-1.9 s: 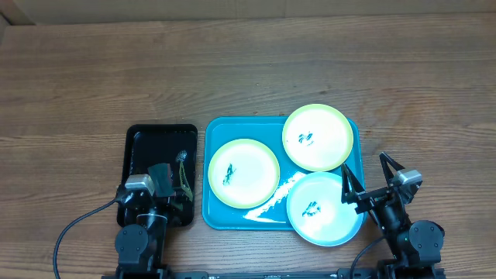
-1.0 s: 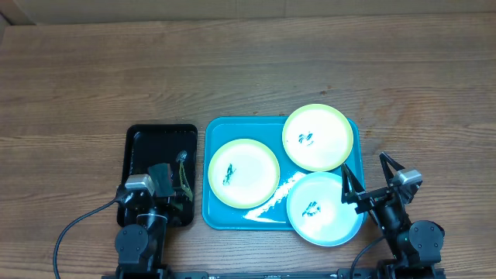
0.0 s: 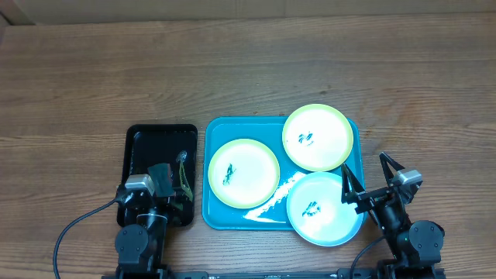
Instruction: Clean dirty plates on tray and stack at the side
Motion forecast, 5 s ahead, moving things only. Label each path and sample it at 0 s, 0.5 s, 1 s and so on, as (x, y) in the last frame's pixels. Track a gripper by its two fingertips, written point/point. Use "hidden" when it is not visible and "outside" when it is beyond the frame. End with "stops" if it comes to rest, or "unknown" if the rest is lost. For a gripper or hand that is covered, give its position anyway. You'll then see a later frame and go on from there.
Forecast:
robot's right gripper: (343, 165)/(381, 155) (343, 165)/(381, 155) (343, 165)/(381, 155) (343, 165)/(381, 155) (343, 165)/(381, 155) (343, 165)/(381, 155) (343, 165)/(381, 155) (343, 165)/(381, 155) (350, 161)/(390, 153) (355, 142)/(399, 134) (329, 106)/(366, 107)

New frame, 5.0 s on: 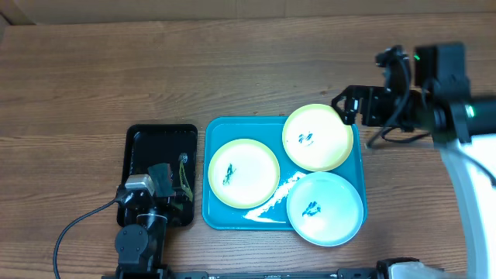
robot's left gripper: (141, 166)/(179, 163) (141, 166)/(179, 163) (141, 166)/(179, 163) (141, 166)/(179, 163) (143, 161)/(182, 160) (142, 148)/(183, 146) (145, 125)/(186, 119) (150, 135)/(189, 128) stops
robot's right gripper: (329, 106)/(366, 107) (279, 146)/(314, 139) (263, 144)/(298, 135) (268, 158)/(303, 153) (261, 171)/(295, 164) (255, 169)/(289, 161) (256, 173)/(289, 168) (263, 176)/(288, 174) (266, 177)/(283, 176) (271, 181)/(279, 181) (274, 179)/(274, 179)

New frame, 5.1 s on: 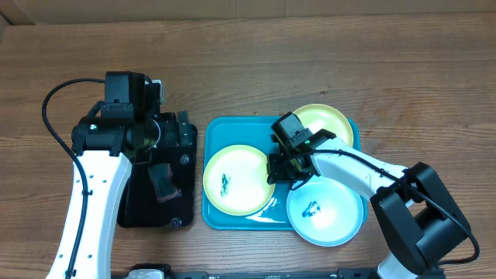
robot's left gripper: (153, 135)/(187, 129) (149, 174)/(181, 162) (148, 195)/(171, 180) (151, 189)/(168, 178) (162, 184)/(163, 184) (158, 177)/(158, 177) (140, 155)/(141, 155) (125, 140)/(125, 140) (123, 133)/(123, 133) stops

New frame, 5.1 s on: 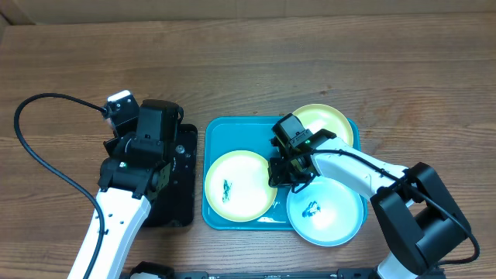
dark green sponge: hidden hidden hidden hidden (181, 167) (207, 180) (233, 189) (256, 185) (232, 188) (212, 186) (251, 190)
robot's left gripper: (121, 133)/(121, 133) (121, 133)/(121, 133) (121, 133)/(121, 133) (148, 157)/(148, 157) (178, 164)/(178, 164) (233, 178)/(233, 178) (232, 188)/(232, 188) (259, 187)/(259, 187) (223, 194)/(223, 194) (208, 184)/(208, 184) (254, 189)/(254, 189)

